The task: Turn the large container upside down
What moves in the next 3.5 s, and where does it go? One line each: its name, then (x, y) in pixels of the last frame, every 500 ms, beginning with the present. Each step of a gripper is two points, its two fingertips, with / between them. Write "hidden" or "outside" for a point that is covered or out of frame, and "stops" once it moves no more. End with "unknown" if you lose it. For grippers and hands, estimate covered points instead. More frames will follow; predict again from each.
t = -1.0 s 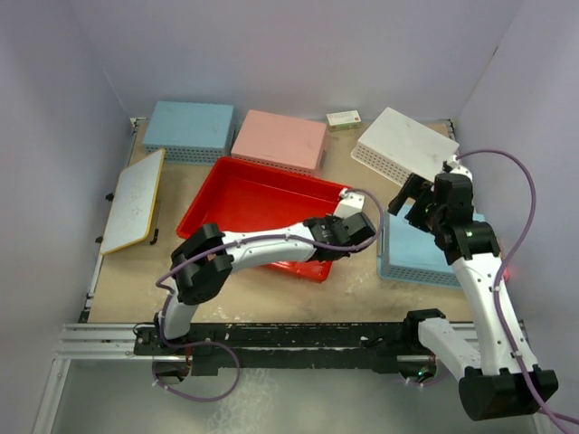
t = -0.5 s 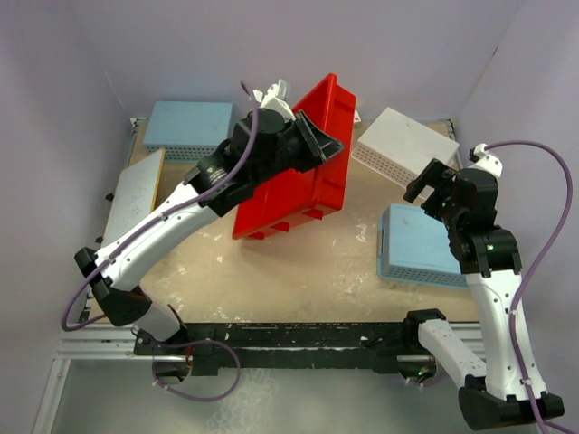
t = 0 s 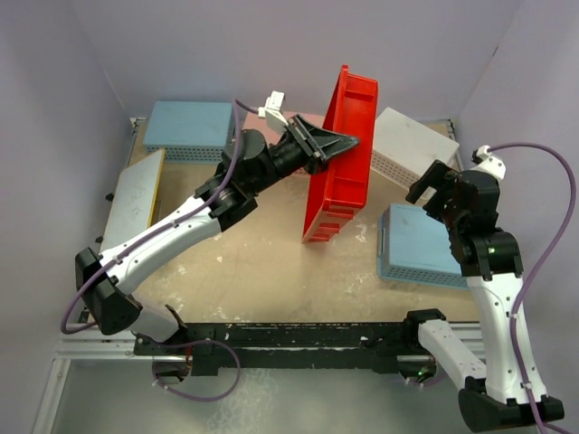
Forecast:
large red plastic container: (340, 158) (324, 191) (314, 219) (303, 220) (290, 226) (289, 257) stops
robot's left gripper: (356, 142)/(357, 139) (334, 163)/(334, 159) (292, 186)/(290, 182) (259, 190)/(274, 175) (219, 192)/(241, 175) (186, 207)/(215, 196) (187, 191)/(216, 180) (200, 187)/(227, 177)
robot's right gripper: (415, 185)/(448, 203) (414, 186)/(447, 204) (410, 192)/(444, 209) (407, 198)/(439, 214) (403, 205)/(435, 220) (401, 208)/(433, 223) (395, 209)/(428, 222) (368, 202)/(397, 205)

